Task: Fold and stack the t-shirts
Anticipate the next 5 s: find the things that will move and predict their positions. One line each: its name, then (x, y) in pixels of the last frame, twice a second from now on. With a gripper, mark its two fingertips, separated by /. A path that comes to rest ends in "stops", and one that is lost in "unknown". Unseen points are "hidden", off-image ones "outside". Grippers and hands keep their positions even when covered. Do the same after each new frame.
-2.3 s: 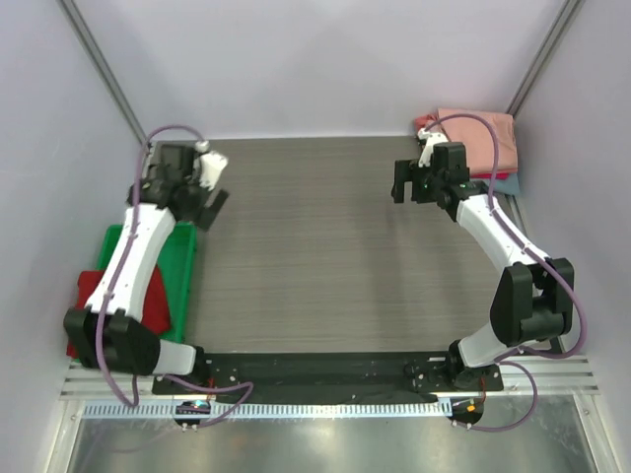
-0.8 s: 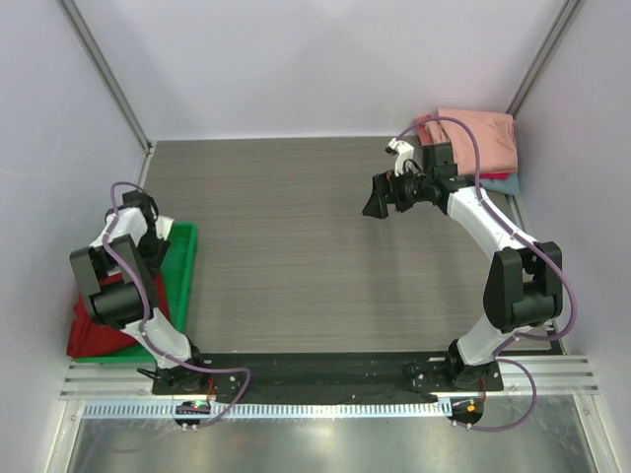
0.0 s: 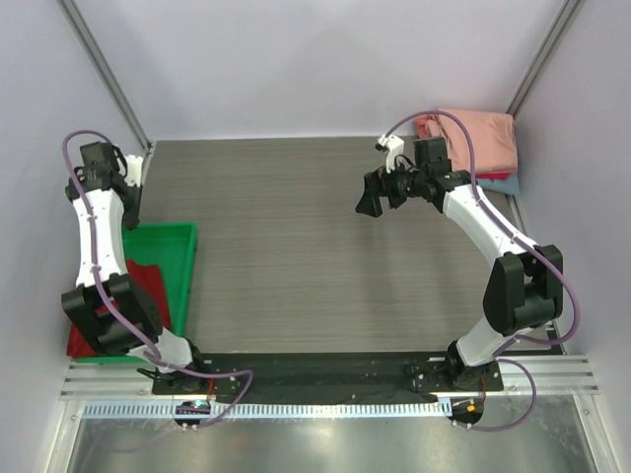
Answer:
red t-shirt: (118, 310) (118, 310) (118, 310) (118, 281) (138, 198) (233, 154) (325, 185) (308, 198) (308, 206) (307, 205) (333, 216)
robot's left gripper: (120, 226)/(131, 228) (131, 253)/(147, 256) (125, 264)/(137, 266) (129, 255)/(129, 255) (89, 123)/(89, 124) (249, 61)/(249, 62) (300, 130)/(300, 130) (291, 145)/(291, 145) (285, 155)/(286, 155) (274, 155)/(275, 156) (257, 168)/(259, 169)
robot's right gripper: (358, 209)/(379, 194) (358, 209)/(379, 195) (360, 213)/(380, 197) (366, 213)/(386, 194) (380, 163)/(411, 143) (402, 153)/(436, 141) (385, 214)/(406, 192) (363, 268)/(371, 243) (350, 244)/(357, 225) (352, 238)/(352, 238) (396, 170)/(396, 170)

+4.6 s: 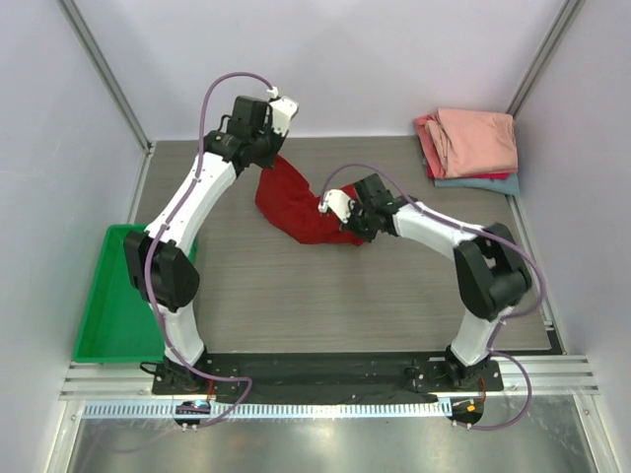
red t-shirt: (307, 205) (340, 219) (345, 248) (347, 260) (347, 259) (351, 249) (351, 268) (339, 287) (333, 294) stops
robot's left gripper: (272, 156)/(273, 156) (256, 172)/(258, 174) (282, 187)/(291, 194) (320, 277)/(328, 294) (316, 302)/(320, 308) (303, 259)/(303, 259) (265, 243)/(265, 244) (290, 210)/(293, 218) (312, 308)/(313, 321) (317, 321)/(317, 321) (308, 296)/(310, 307)
robot's right gripper: (356, 233)/(356, 233) (404, 172)/(404, 172) (384, 190)/(384, 189) (384, 179)/(384, 179) (383, 181)/(383, 181) (396, 170)/(396, 170) (425, 193)/(425, 193) (387, 200)/(387, 200) (387, 199)/(387, 199) (387, 197)/(387, 197) (392, 189)/(392, 189)

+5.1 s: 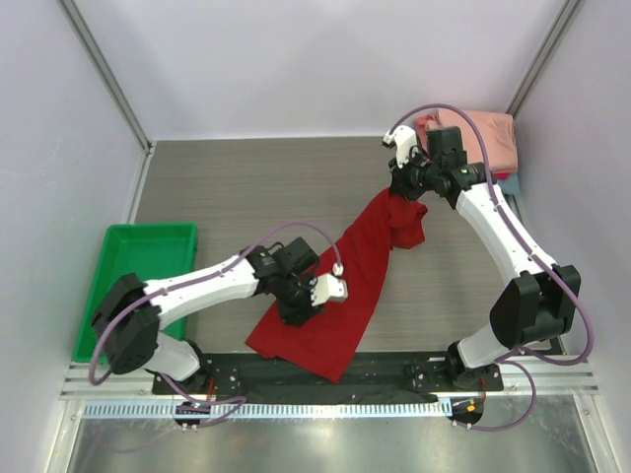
red t-shirt: (337, 291) (340, 292) (347, 251) (347, 285) (351, 290) (355, 292) (355, 292) (355, 291) (342, 258) (322, 203) (363, 259)
robot's left gripper: (301, 314)/(302, 326) (300, 331)/(300, 332) (284, 261)/(284, 261) (261, 256)/(262, 260) (249, 191)/(258, 198) (266, 296)/(272, 310) (263, 310)/(269, 325) (269, 312)/(270, 314) (265, 267)/(265, 267) (253, 163)/(253, 163) (259, 156)/(259, 156)
robot's right gripper: (392, 189)/(392, 189) (392, 193)/(392, 193) (402, 197)/(402, 197) (402, 224)/(405, 221) (398, 207)/(410, 197) (390, 273)/(395, 258) (370, 282)/(371, 264) (364, 291)/(364, 282) (362, 229)/(362, 228) (378, 168)/(378, 168) (400, 224)/(400, 224)

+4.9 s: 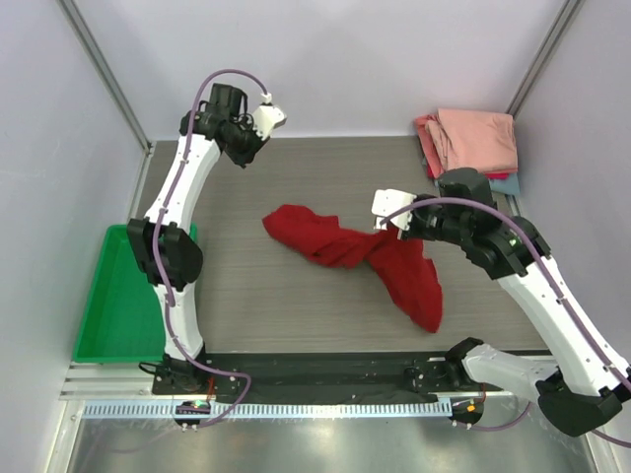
red t-shirt: (363, 256) (363, 268) (363, 268) (360, 266) (346, 257) stops
robot's left gripper: (254, 161)/(254, 161) (266, 211)/(272, 219) (276, 220)/(284, 230) (283, 236)/(283, 236) (277, 211)/(277, 211) (279, 192)/(285, 199) (261, 225)/(268, 237) (266, 228)/(273, 238) (266, 232)/(271, 241) (264, 237)/(266, 238) (252, 208)/(252, 208)
robot's right gripper: (402, 211)/(402, 211) (393, 243)/(393, 243) (388, 246)/(388, 245) (385, 242)/(385, 241) (399, 221)/(400, 220) (381, 221)/(381, 220) (379, 218)/(379, 218) (379, 218)/(379, 218) (379, 219)/(379, 219) (378, 219)/(378, 219) (382, 206)/(382, 206)

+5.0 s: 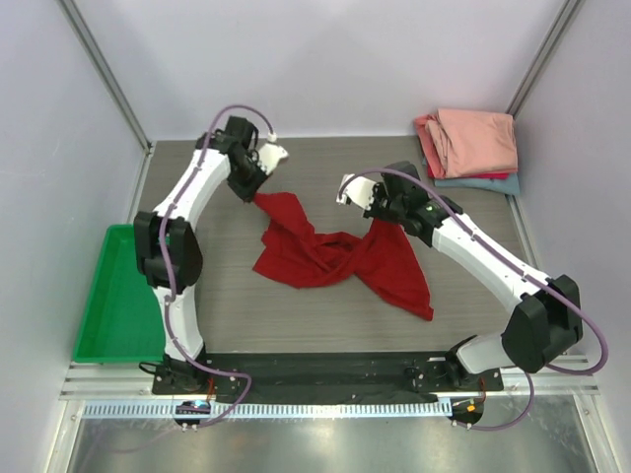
red t-shirt: (343, 255) (316, 208) (321, 232) (323, 242) (323, 242) (323, 242) (323, 242) (324, 241) (329, 229) (338, 192) (329, 174)
robot's left gripper: (251, 201)/(251, 201) (235, 144)/(236, 144) (238, 157)/(238, 158) (239, 177)/(239, 177) (239, 180)/(240, 181) (237, 182)/(238, 183) (240, 186)/(241, 187) (241, 186)/(242, 187) (234, 158)/(234, 158) (194, 100)/(194, 100) (157, 93)/(158, 94)
robot's right gripper: (384, 202)/(384, 202) (384, 183)/(384, 183) (367, 211)/(376, 191) (366, 210)/(375, 198) (404, 250)/(410, 234) (399, 245)/(403, 230) (397, 246)/(402, 230) (399, 231)/(399, 231) (414, 150)/(414, 150) (464, 66)/(464, 66) (561, 73)/(562, 73)

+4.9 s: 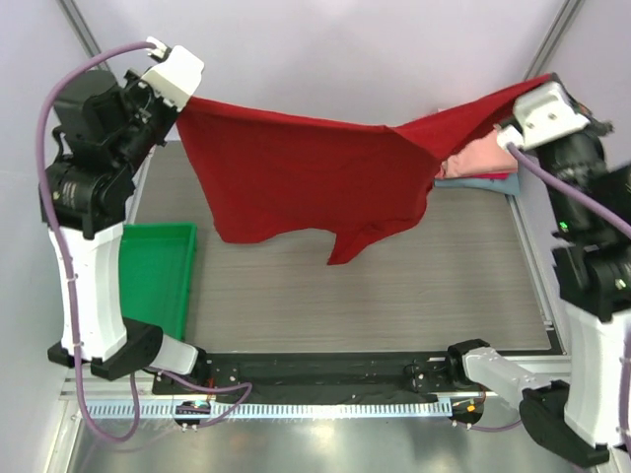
red t-shirt: (325, 169) (352, 202) (327, 254) (321, 259) (321, 234) (313, 200) (330, 170) (327, 177) (342, 252) (314, 302) (315, 299)
robot's left gripper: (161, 93)/(162, 93) (112, 61)/(113, 61) (212, 115)/(212, 115) (248, 170)/(248, 170) (237, 136)/(238, 136) (226, 109)/(227, 110) (173, 71)/(173, 71) (105, 72)/(106, 72) (104, 85)/(105, 85) (225, 197)/(225, 197) (239, 201)/(239, 201)
robot's right gripper: (549, 71)/(549, 71) outside (454, 97)/(454, 97) (416, 143)/(416, 143) (408, 112)/(408, 112) (417, 84)/(417, 84) (492, 50)/(492, 50) (585, 61)/(585, 61) (605, 46)/(606, 46) (419, 182)/(419, 182) (406, 170)/(406, 170)

